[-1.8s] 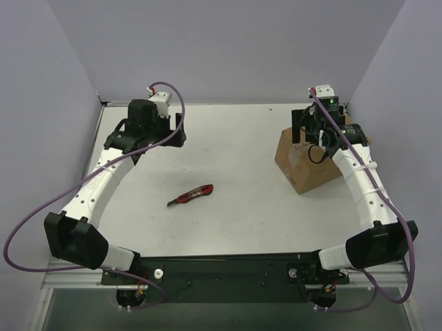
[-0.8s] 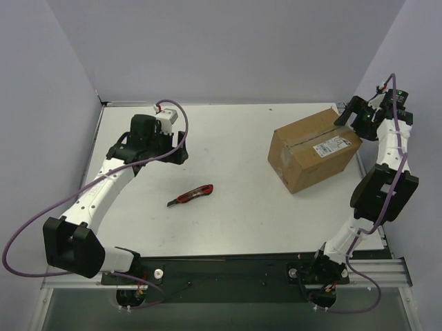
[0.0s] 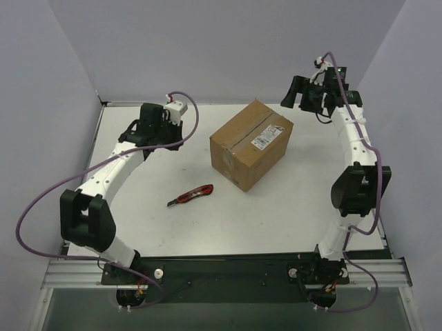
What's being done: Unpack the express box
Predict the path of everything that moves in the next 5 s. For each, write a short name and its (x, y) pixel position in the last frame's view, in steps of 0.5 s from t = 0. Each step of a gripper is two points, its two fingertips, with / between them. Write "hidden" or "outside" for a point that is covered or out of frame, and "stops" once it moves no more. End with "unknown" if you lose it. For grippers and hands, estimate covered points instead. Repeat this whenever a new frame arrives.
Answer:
brown cardboard box: (251, 145) (251, 145) (226, 140) (215, 139) (215, 139) (218, 141) (222, 145) stops
robot's left gripper: (181, 142)/(183, 143) (203, 138)/(203, 138) (206, 156)/(206, 156) (196, 151)/(197, 152) (162, 96)/(180, 96) (186, 125)/(197, 121) (153, 146)/(170, 149) (179, 189)/(187, 208) (182, 191)/(189, 206) (185, 198)/(188, 205) (185, 186)/(189, 195)
robot's right gripper: (281, 103)/(299, 106) (289, 139)/(289, 139) (252, 120)/(254, 119) (261, 135)/(265, 134) (264, 141)/(278, 139) (264, 156)/(278, 154) (273, 157)/(287, 156) (272, 160)/(285, 158) (272, 166)/(286, 164) (271, 166)/(284, 164) (248, 153)/(258, 148)

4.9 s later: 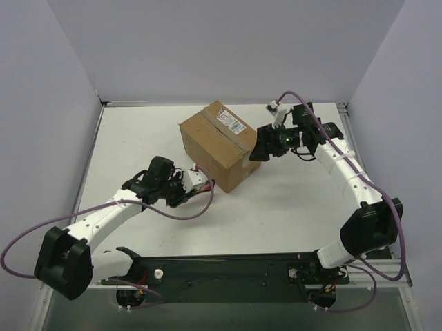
red utility knife: (195, 192) (210, 160) (212, 157) (215, 154) (239, 145) (240, 147) (236, 145) (233, 140) (234, 135) (233, 130) (232, 130)
robot's left gripper: (183, 192)/(187, 201) (200, 164)/(205, 173) (203, 159)/(209, 169) (205, 158)/(210, 167) (204, 140)/(214, 166) (217, 130)/(223, 147) (220, 139)/(223, 157) (224, 147)/(225, 156) (230, 149)/(230, 152) (237, 139)/(237, 142) (235, 140)/(234, 142)
robot's right gripper: (251, 157)/(261, 152) (230, 152)/(238, 149) (223, 151)/(229, 149) (222, 151)/(223, 151) (252, 135)/(253, 133) (249, 145)/(250, 142) (239, 135)/(240, 133) (234, 136)/(235, 134) (238, 135)/(244, 124) (226, 132)/(232, 122) (225, 127)/(230, 119)

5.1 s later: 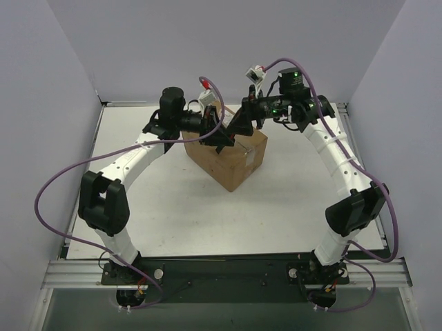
brown cardboard box: (223, 146) (223, 146) (223, 146) (223, 146) (223, 146) (223, 146) (231, 152) (240, 160) stops
red utility knife: (231, 130) (231, 135) (230, 138) (230, 138) (256, 122) (276, 107) (266, 108) (251, 112) (237, 115) (232, 117) (230, 118)
robot's left gripper: (234, 141)/(234, 144) (229, 149)/(229, 152) (229, 150)/(229, 153) (229, 150)/(229, 154) (220, 135)/(225, 144) (178, 102)/(195, 108) (199, 119)/(209, 123) (207, 130)/(216, 135) (208, 137)/(208, 137) (211, 142)/(211, 142) (211, 142)/(211, 142)
robot's right gripper: (227, 129)/(231, 119) (233, 139)/(237, 128) (228, 141)/(230, 131) (226, 139)/(228, 135) (240, 127)/(242, 124) (272, 103)/(276, 101) (270, 104)/(273, 102) (249, 109)/(252, 107) (233, 110)/(236, 107) (227, 114)/(230, 112) (225, 117)/(228, 115)

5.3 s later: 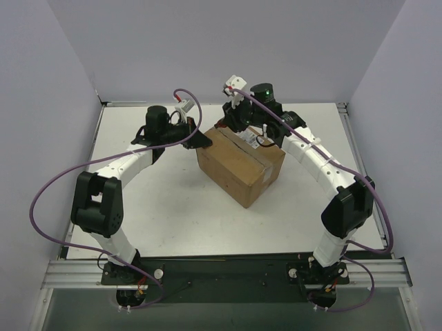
brown cardboard box: (240, 160) (240, 160) (241, 160) (241, 160) (241, 160) (241, 160) (241, 160) (244, 162) (247, 165) (254, 171) (252, 170)
red utility knife: (229, 119) (229, 121) (235, 126) (245, 135) (253, 142) (260, 148) (267, 155) (272, 160) (281, 168) (297, 188) (307, 202)
robot's left gripper: (211, 142)/(211, 142) (211, 142)/(211, 142) (212, 141)/(212, 141) (212, 142)/(212, 142) (213, 141)/(213, 141) (213, 142)/(213, 142) (214, 141)/(214, 141) (216, 142)/(216, 142) (221, 144)/(221, 144) (225, 146)/(225, 146) (218, 108)/(226, 115)
robot's right gripper: (223, 119)/(226, 117) (226, 121)/(228, 118) (233, 127)/(236, 124) (242, 135)/(245, 132) (250, 140)/(253, 137) (256, 147)/(259, 144) (265, 153)/(268, 150) (269, 157)/(272, 155) (277, 165)/(280, 162) (298, 180)/(301, 177) (300, 201)/(304, 198)

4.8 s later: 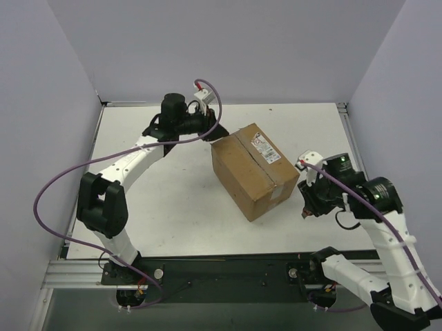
brown cardboard box: (254, 171) (247, 169) (239, 166) (231, 168) (223, 169) stops
red utility knife: (311, 207) (297, 190) (282, 172) (277, 152) (271, 132) (263, 126) (258, 127) (255, 126) (252, 125) (251, 124) (258, 123)
robot's left gripper: (226, 131)/(228, 134) (209, 120)/(218, 125) (193, 151)/(202, 156) (163, 161)/(176, 172) (208, 112)/(218, 133) (242, 131)/(243, 146) (248, 138)/(248, 139) (249, 138)/(248, 139) (248, 136)/(247, 137) (248, 136)/(247, 137) (248, 132)/(247, 134)
robot's right gripper: (306, 203)/(309, 200) (290, 184)/(293, 182) (279, 173)/(282, 170) (262, 156)/(265, 154) (283, 120)/(286, 119) (264, 123)/(265, 121) (255, 126)/(256, 124) (252, 127)/(254, 124) (250, 128)/(252, 125) (249, 124)/(250, 121) (251, 117)/(253, 116)

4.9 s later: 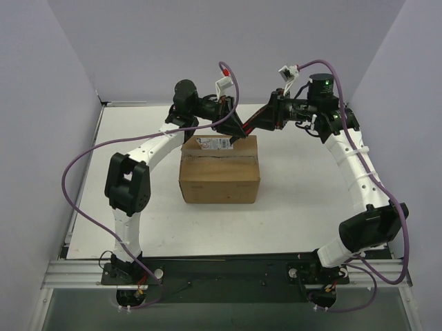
brown cardboard box: (220, 170) (220, 170) (220, 170) (216, 160) (211, 154) (208, 150) stops
red utility knife: (251, 124) (289, 116) (300, 130) (294, 135) (290, 133) (286, 129) (279, 128) (274, 124) (272, 121) stops
robot's left gripper: (247, 135)/(246, 136) (236, 129)/(241, 140) (242, 166)/(241, 190) (221, 153)/(223, 175) (222, 150)/(224, 173) (186, 143)/(191, 165) (235, 151)/(237, 173) (230, 146)/(233, 168) stops
robot's right gripper: (249, 122)/(250, 120) (291, 107)/(294, 107) (307, 128)/(308, 130) (299, 134)/(299, 136) (293, 127)/(293, 129) (290, 128)/(290, 130) (281, 126)/(282, 128) (277, 120)/(277, 123) (274, 118)/(274, 120) stops

